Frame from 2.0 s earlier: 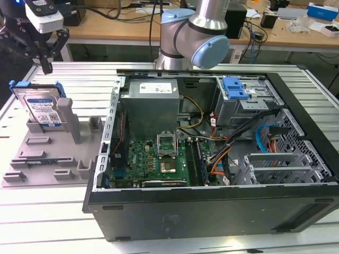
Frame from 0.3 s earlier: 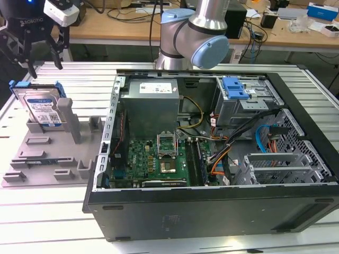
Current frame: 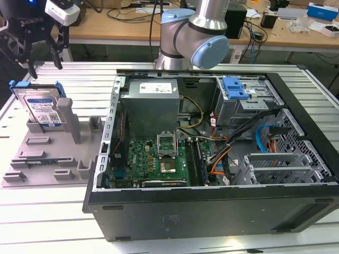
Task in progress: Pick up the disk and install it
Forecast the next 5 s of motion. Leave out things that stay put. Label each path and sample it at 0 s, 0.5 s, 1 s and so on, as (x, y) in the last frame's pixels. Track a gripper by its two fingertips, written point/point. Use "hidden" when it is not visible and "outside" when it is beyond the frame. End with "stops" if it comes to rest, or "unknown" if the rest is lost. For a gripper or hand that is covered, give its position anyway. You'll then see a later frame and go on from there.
gripper: (56, 68)/(33, 76) (56, 68)/(34, 76) (56, 68)/(36, 78) (57, 68)/(39, 79) (60, 69)/(43, 80) (60, 68)/(43, 80) (59, 69)/(45, 80) (58, 69)/(46, 81) (57, 68)/(46, 80) (55, 69)/(45, 81) (48, 72)/(38, 84)

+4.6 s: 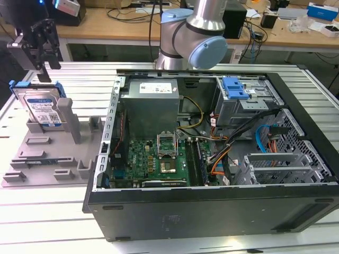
gripper: (54, 70)/(44, 82) (45, 72)/(36, 84) (37, 74)/(27, 86) (31, 75)/(20, 87) (28, 77)/(18, 89) (27, 79)/(19, 92) (27, 80)/(19, 92) (27, 81)/(19, 93) (27, 82)/(18, 95) (28, 84)/(20, 97) (29, 86)/(21, 98)

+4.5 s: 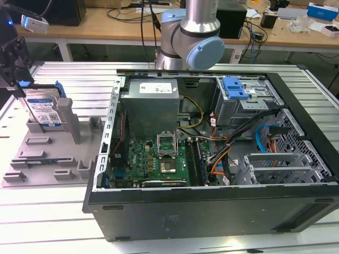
gripper: (28, 84)/(20, 97) (29, 86)/(21, 98) (29, 89)/(23, 99) (29, 91)/(25, 99) (30, 92)/(25, 100) stops

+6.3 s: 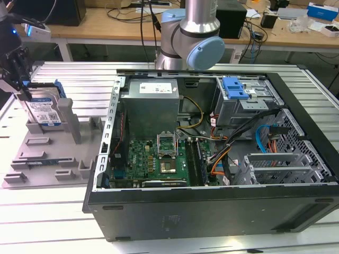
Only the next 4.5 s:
hard disk in blue caddy: (42, 106) (39, 98) (35, 91) (30, 81) (25, 70) (20, 57) (16, 45) (13, 37) (17, 38) (21, 41)
gripper: (29, 92)/(25, 99) (25, 84)/(20, 91) (20, 75)/(15, 81) (15, 65)/(10, 72) (8, 52)/(2, 59) (0, 37)/outside outside outside outside outside

